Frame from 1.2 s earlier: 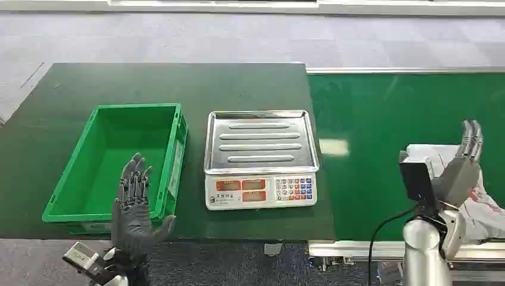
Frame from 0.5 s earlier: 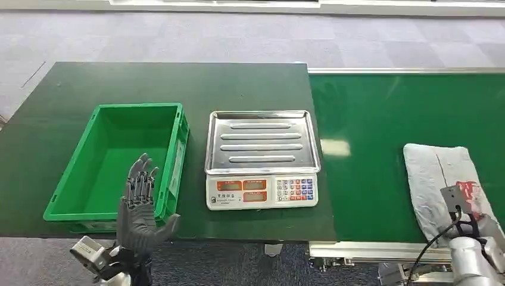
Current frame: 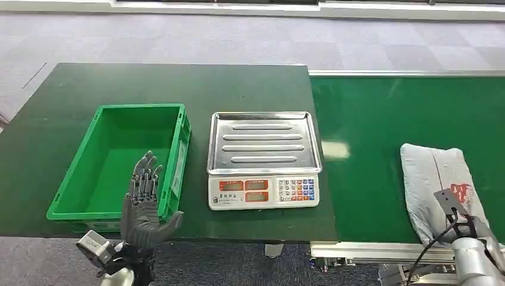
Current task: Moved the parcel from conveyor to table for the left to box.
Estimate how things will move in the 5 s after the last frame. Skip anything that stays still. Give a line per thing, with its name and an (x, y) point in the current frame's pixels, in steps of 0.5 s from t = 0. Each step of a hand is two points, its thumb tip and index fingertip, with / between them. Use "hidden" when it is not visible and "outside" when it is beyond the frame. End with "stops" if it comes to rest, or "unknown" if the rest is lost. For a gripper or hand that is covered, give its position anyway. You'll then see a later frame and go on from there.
grey plastic parcel with red print: (442, 194) (435, 192) (439, 177) (410, 145) (315, 124) (241, 112) (253, 137) (250, 131) (256, 141) stops
left robot hand: (181, 213)/(161, 166) (185, 214)/(165, 167) (187, 211)/(166, 165) (187, 205)/(165, 157) (185, 199)/(162, 150) (183, 195)/(158, 144) (174, 196)/(150, 146) (205, 181)/(179, 134) (227, 159)/(199, 116) (242, 155)/(219, 121) (255, 156)/(240, 131)
right robot hand: (440, 221)/(470, 216) (442, 221)/(460, 214) (453, 194)/(466, 185) (430, 140)/(439, 128) (336, 107)/(339, 92) (266, 89)/(266, 68) (287, 128)/(304, 92) (279, 98)/(298, 63) (288, 82)/(300, 52) (322, 102)/(363, 78) (359, 130)/(441, 112)

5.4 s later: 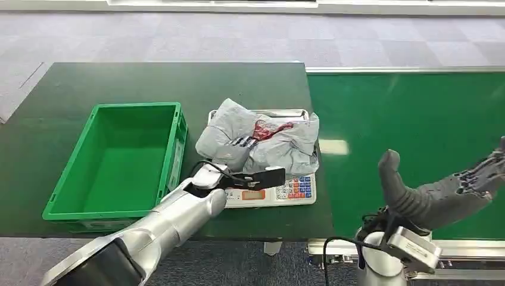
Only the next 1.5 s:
grey plastic parcel with red print: (260, 143) (257, 145) (255, 138) (208, 95)
left robot hand: (266, 156)/(257, 140) (259, 153)/(252, 146) (253, 145)/(245, 138) (200, 85)/(188, 70)
right robot hand: (390, 152)/(503, 140) (403, 151)/(504, 168) (395, 149)/(503, 158) (386, 150)/(492, 148)

